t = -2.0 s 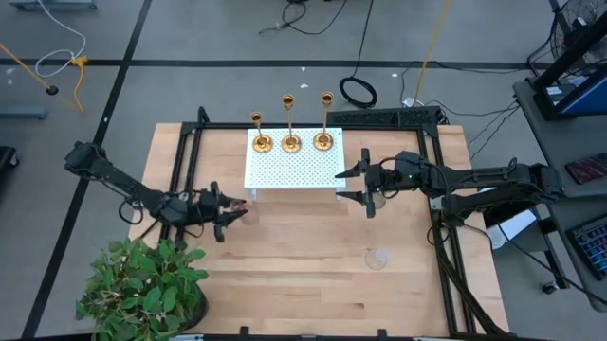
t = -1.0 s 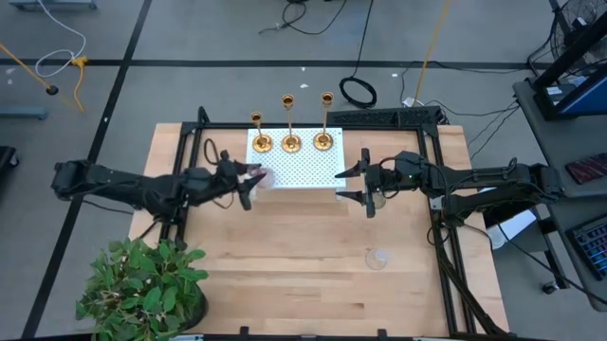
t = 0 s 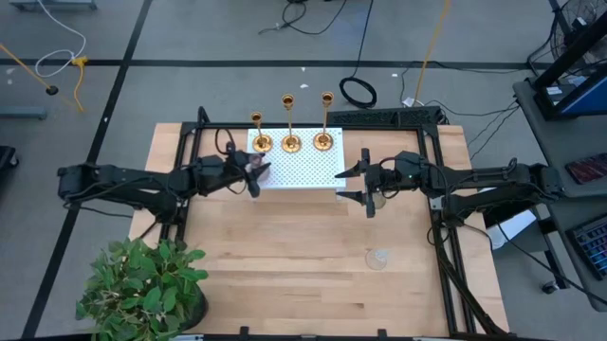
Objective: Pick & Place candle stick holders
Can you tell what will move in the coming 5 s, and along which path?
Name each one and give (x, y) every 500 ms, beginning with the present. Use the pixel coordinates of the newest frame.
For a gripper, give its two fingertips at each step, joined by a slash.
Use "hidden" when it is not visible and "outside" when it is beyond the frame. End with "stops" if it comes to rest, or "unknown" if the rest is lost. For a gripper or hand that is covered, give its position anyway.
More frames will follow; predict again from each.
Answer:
robot's left gripper: (265, 155)/(270, 163) (267, 155)/(272, 165) (265, 149)/(273, 163) (260, 147)/(268, 162) (259, 168)/(263, 187) (260, 190)/(261, 210) stops
robot's right gripper: (336, 192)/(335, 177) (336, 192)/(335, 177) (336, 193)/(335, 175) (339, 192)/(338, 174) (354, 198)/(353, 181) (373, 193)/(377, 179) (381, 196)/(388, 184) (373, 195)/(380, 184) (370, 194)/(376, 184) stops

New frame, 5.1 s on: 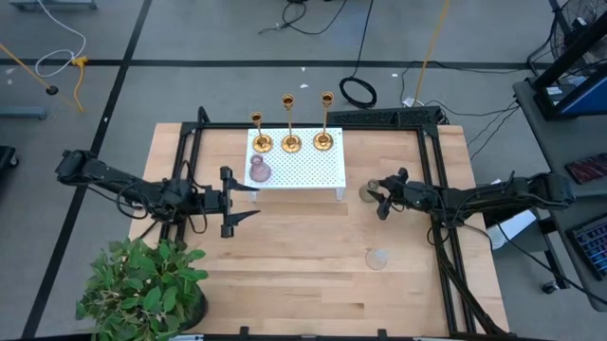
gray-green glass candle holder: (370, 191) (369, 191) (370, 184) (366, 164) (352, 156) (332, 161) (311, 167) (306, 168) (303, 165) (304, 164) (308, 167)
robot's right gripper: (369, 191)/(373, 183) (368, 190)/(372, 184) (368, 180)/(373, 174) (365, 163)/(370, 156) (352, 157)/(357, 149) (320, 163)/(324, 154) (307, 165)/(311, 157) (303, 165)/(307, 157) (301, 162)/(305, 154) (303, 160)/(306, 152) (305, 165)/(309, 157)

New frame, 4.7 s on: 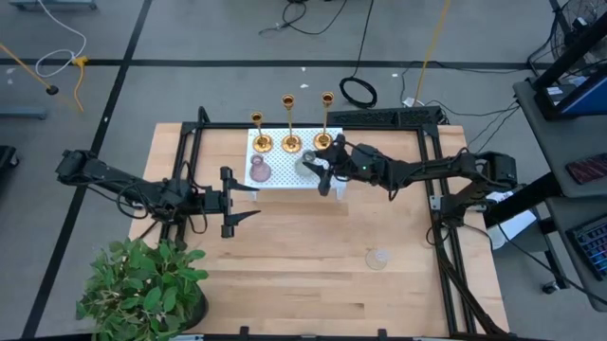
robot's left gripper: (260, 190)/(261, 211) (260, 190)/(261, 211) (260, 190)/(261, 211) (260, 191)/(261, 211) (260, 190)/(261, 211) (260, 190)/(261, 211) (268, 198)/(269, 209) (281, 200)/(281, 200) (303, 181)/(305, 187) (306, 157)/(316, 172) (303, 149)/(314, 164)
robot's right gripper: (303, 162)/(307, 154) (305, 166)/(309, 157) (309, 166)/(314, 152) (328, 170)/(332, 156) (320, 174)/(323, 160) (332, 178)/(334, 167) (351, 181)/(351, 181) (358, 185)/(358, 185) stops

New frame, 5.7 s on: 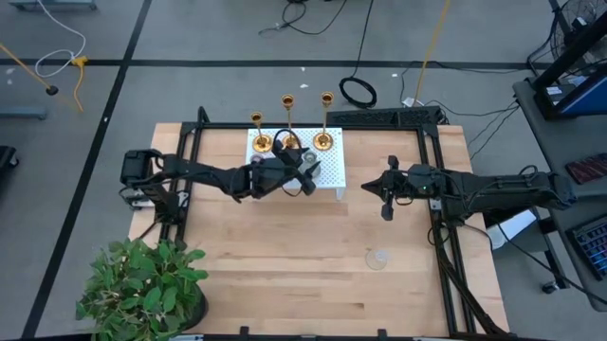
gray-green glass candle holder: (309, 166) (306, 167) (304, 167) (300, 168) stops
robot's left gripper: (309, 148)/(319, 161) (311, 152)/(316, 159) (304, 153)/(311, 161) (300, 155)/(308, 163) (296, 156)/(303, 164) (296, 153)/(303, 161) (297, 151)/(307, 163) (293, 151)/(305, 165) (282, 155)/(293, 172) (256, 187)/(257, 189) (251, 182)/(251, 182)

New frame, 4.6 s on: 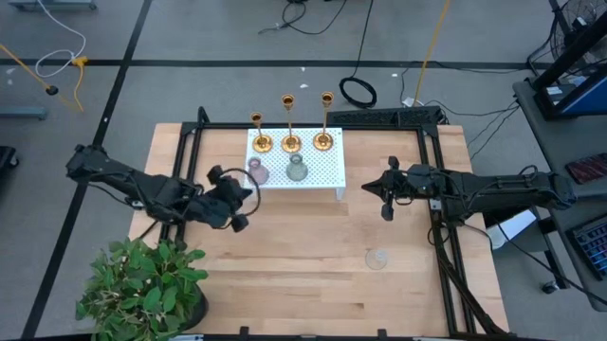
pale blue glass candle holder: (377, 258) (377, 258) (377, 258) (377, 258) (377, 258) (377, 258) (377, 258) (377, 258) (374, 252) (362, 230) (350, 205)
robot's left gripper: (252, 190)/(253, 190) (252, 180)/(252, 181) (252, 173)/(252, 173) (256, 181)/(257, 182) (258, 185)/(258, 185) stops
robot's right gripper: (362, 186)/(362, 186) (362, 186)/(362, 186) (362, 186)/(362, 186) (363, 208)/(362, 203) (378, 246)/(369, 232) (392, 266)/(379, 253) (385, 267)/(374, 254) (380, 265)/(371, 251) (374, 259)/(369, 249) (367, 252)/(364, 244) (353, 221)/(352, 212)

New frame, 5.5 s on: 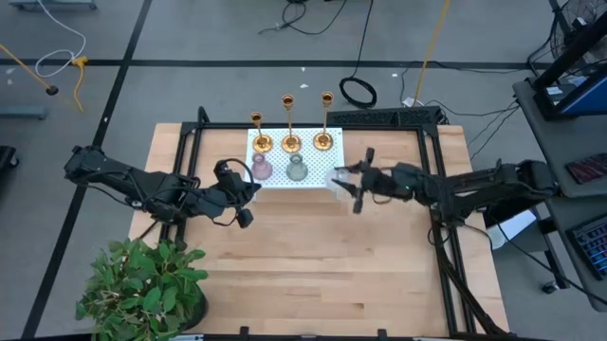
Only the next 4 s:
pale blue glass candle holder: (337, 179) (330, 170) stops
robot's left gripper: (260, 184)/(261, 185) (260, 184)/(261, 185) (261, 184)/(261, 184) (261, 184)/(261, 184) (258, 178)/(258, 178) (236, 165)/(236, 165) (237, 176)/(237, 176) (241, 187)/(241, 187) (239, 195)/(240, 196)
robot's right gripper: (332, 179)/(334, 170) (323, 166)/(326, 158) (321, 164)/(324, 156) (321, 163)/(325, 150) (333, 156)/(337, 142) (361, 173)/(361, 167) (373, 178)/(373, 178) (376, 191)/(376, 191) (379, 195)/(379, 195)

